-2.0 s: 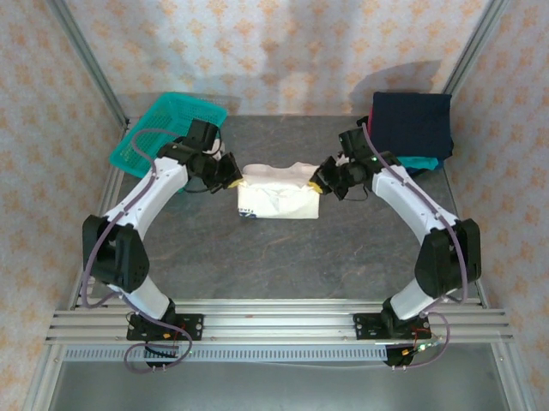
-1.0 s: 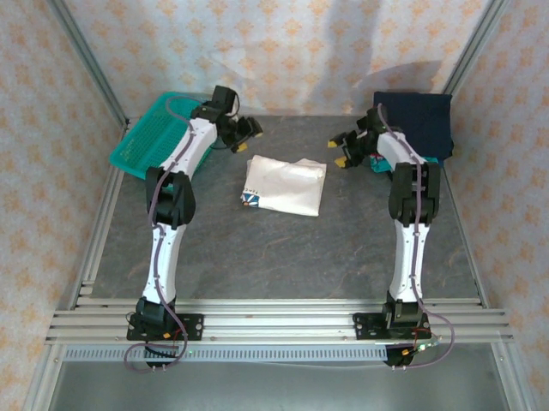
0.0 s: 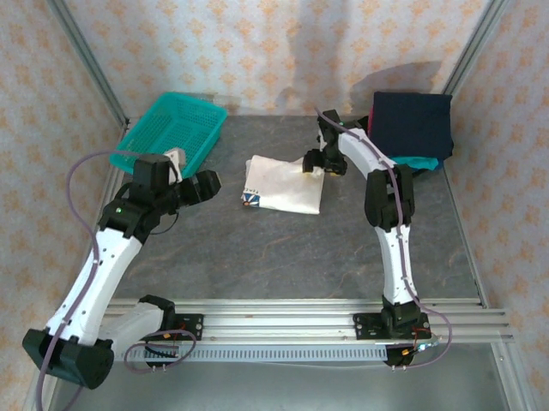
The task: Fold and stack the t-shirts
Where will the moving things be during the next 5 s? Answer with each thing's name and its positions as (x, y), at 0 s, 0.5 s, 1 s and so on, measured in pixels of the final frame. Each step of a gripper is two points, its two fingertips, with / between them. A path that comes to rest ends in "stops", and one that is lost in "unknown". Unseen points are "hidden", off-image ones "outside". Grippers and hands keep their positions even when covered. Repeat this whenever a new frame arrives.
white t-shirt with blue print: (284, 185) (283, 180) (280, 184) (275, 203) (275, 210) (275, 210) (296, 192) (321, 167) (350, 135) (369, 121) (386, 115)
robot's left gripper: (191, 188)/(216, 180) (184, 203)/(210, 194) (190, 222)/(214, 211) (199, 216)/(222, 205) (201, 215)/(225, 204) (198, 213)/(222, 202) (195, 212)/(219, 202) (195, 204)/(220, 193) (195, 204)/(219, 195) (193, 209)/(218, 200) (187, 210)/(213, 201)
robot's right gripper: (309, 172)/(330, 174) (302, 164)/(321, 166) (302, 166)/(302, 166) (307, 203)/(314, 205) (304, 192)/(321, 195) (304, 197)/(313, 198) (314, 189)/(314, 189) (339, 128)/(339, 128) (360, 101)/(360, 101) (389, 89)/(389, 89) (433, 75)/(433, 75)

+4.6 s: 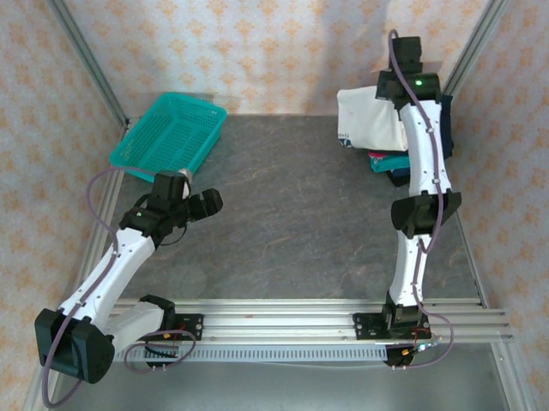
white t-shirt with blue print: (372, 118) (390, 114) (404, 112) (403, 117) (402, 123) (401, 125) (403, 127) (407, 128) (415, 125) stops
robot's left gripper: (192, 208)/(217, 199) (187, 210)/(213, 201) (188, 215)/(213, 206) (193, 217)/(217, 208) (201, 212)/(226, 205) (201, 213)/(226, 206) (201, 214)/(226, 209) (202, 219)/(228, 214) (200, 225)/(226, 221) stops
robot's right gripper: (397, 86)/(397, 86) (438, 76)/(439, 76) (437, 77)/(438, 77) (440, 84)/(440, 84) (424, 95)/(425, 95) (423, 96)/(423, 95) (425, 99)/(425, 99) (438, 107)/(438, 107) (446, 103)/(446, 103) (433, 109)/(460, 105) (435, 105)/(467, 112)

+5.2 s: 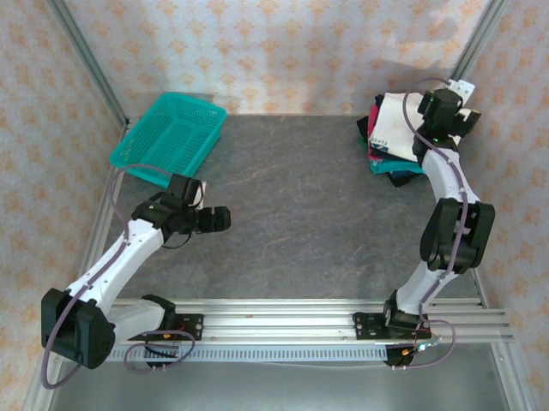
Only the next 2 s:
robot's left gripper: (200, 223)/(226, 220) (196, 215)/(223, 211) (146, 200)/(176, 187) (149, 205)/(179, 196) (160, 196)/(190, 191)
robot's right gripper: (439, 97)/(470, 111) (418, 128)/(444, 148) (391, 205)/(419, 221) (383, 200)/(411, 212) (381, 186)/(409, 197)

